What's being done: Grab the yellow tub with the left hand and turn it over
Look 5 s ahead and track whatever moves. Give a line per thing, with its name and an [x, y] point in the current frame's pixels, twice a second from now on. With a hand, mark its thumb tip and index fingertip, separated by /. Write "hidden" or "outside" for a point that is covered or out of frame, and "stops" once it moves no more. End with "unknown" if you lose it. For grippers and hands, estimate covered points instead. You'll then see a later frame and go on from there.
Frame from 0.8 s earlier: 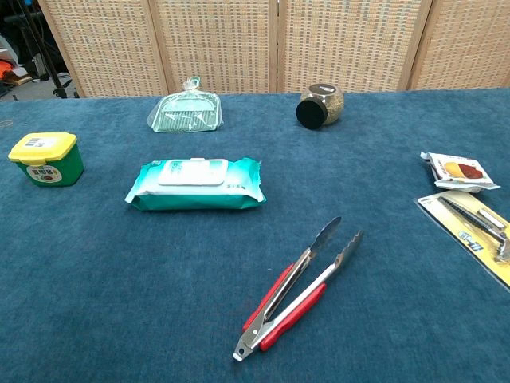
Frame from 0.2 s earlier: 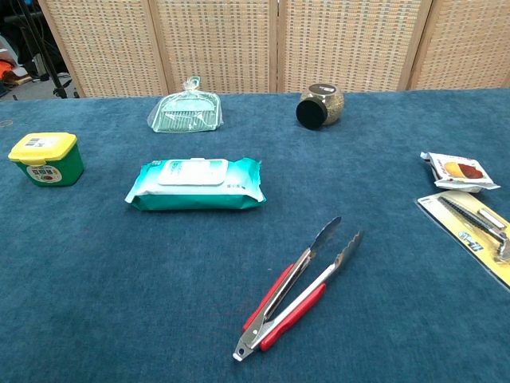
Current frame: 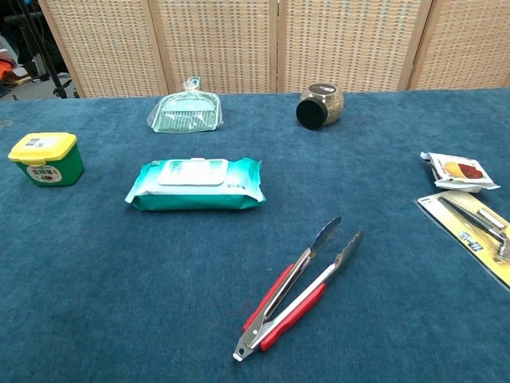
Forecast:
green tub with yellow lid: [48, 159] [48, 159] [48, 159] [40, 150] hidden hidden hidden hidden hidden hidden hidden
left robot hand: outside [14, 174]/[43, 113] [45, 174]/[68, 129] [46, 164]/[63, 124] outside outside outside outside outside outside outside

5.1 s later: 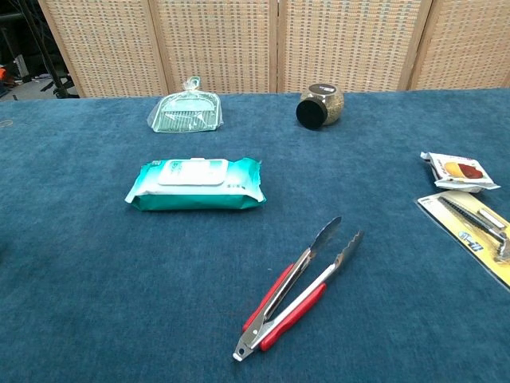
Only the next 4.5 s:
green tub with yellow lid: hidden [9, 223] [8, 223] [8, 223] [8, 223] [7, 207] [1, 214] hidden [6, 229] [6, 229]

